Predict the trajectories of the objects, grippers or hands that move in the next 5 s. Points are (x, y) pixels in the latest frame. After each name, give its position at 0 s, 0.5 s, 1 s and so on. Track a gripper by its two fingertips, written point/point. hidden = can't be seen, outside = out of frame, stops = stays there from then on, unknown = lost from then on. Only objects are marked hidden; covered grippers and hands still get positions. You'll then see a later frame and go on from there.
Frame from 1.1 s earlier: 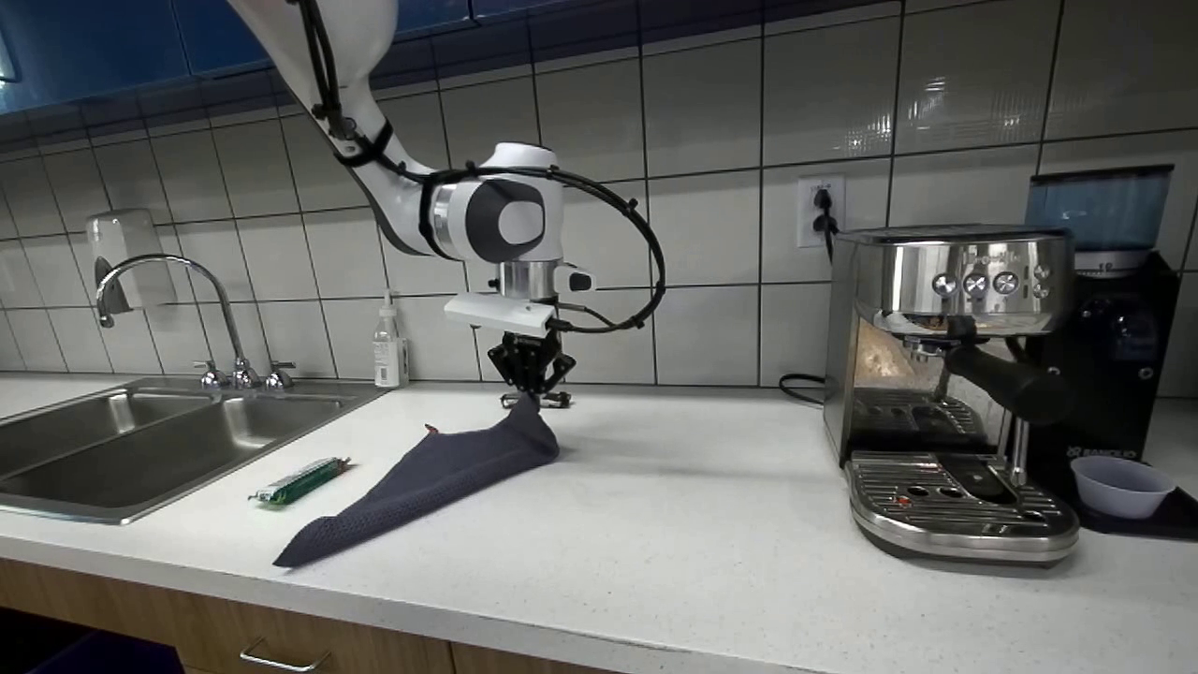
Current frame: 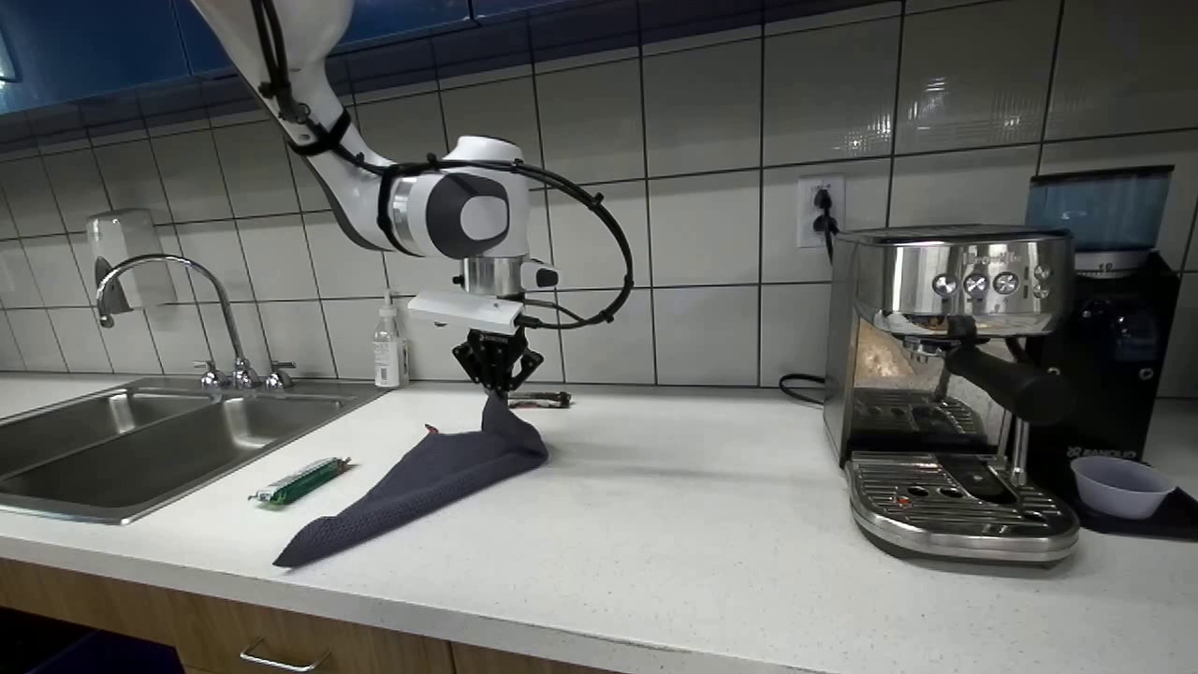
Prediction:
dark gray towel: (431, 474) (428, 474) (423, 476) (416, 478) (409, 480) (403, 482) (398, 482) (393, 483) stops
gripper: (501, 413)/(499, 413) (491, 416)/(489, 416) (469, 419)/(467, 419) (453, 420)/(451, 420) (428, 432)/(426, 432) (408, 440)/(406, 440) (403, 436)/(402, 435) (401, 430)/(399, 429) (390, 419)/(389, 419) (378, 406)/(376, 406) (364, 402)/(362, 401)

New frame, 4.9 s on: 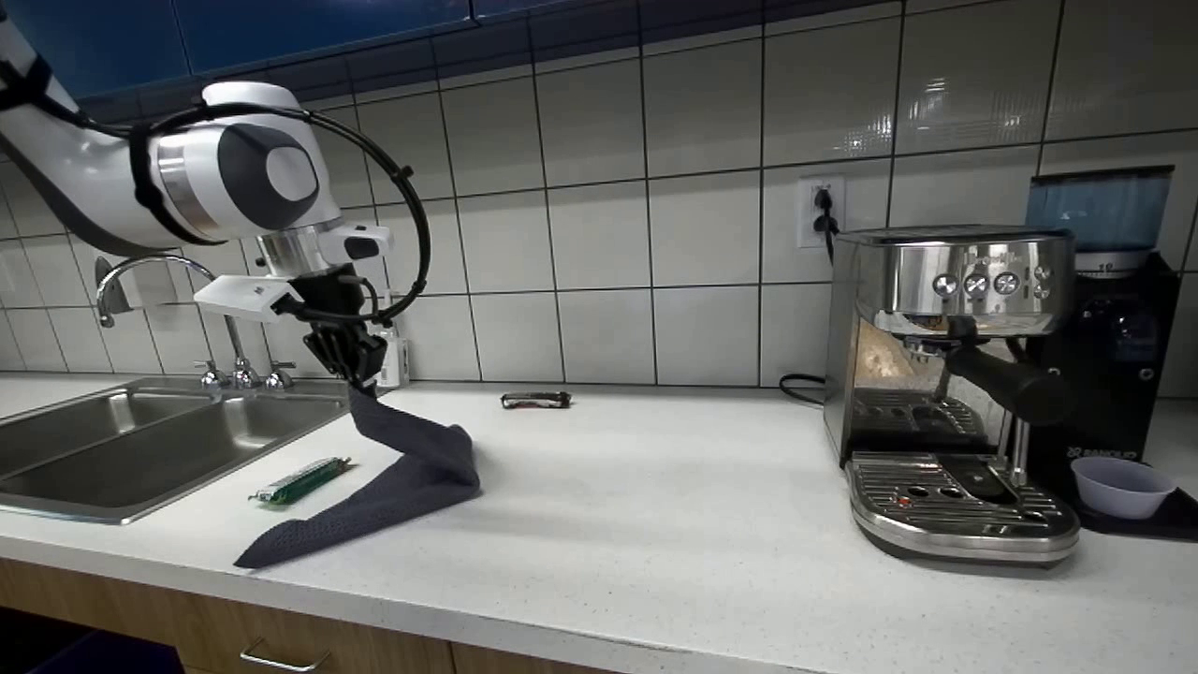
dark gray towel: (387, 477) (380, 480) (373, 483) (367, 485) (363, 488) (357, 491) (352, 496) (358, 502) stops
gripper: (368, 402)/(366, 402) (354, 403)/(353, 402) (341, 410)/(340, 410) (327, 425)/(325, 425) (320, 433)/(318, 433) (311, 440)/(309, 439) (305, 450)/(302, 450) (318, 450)/(286, 448) (328, 444)/(278, 439) (345, 438)/(297, 432) (372, 428)/(327, 420)

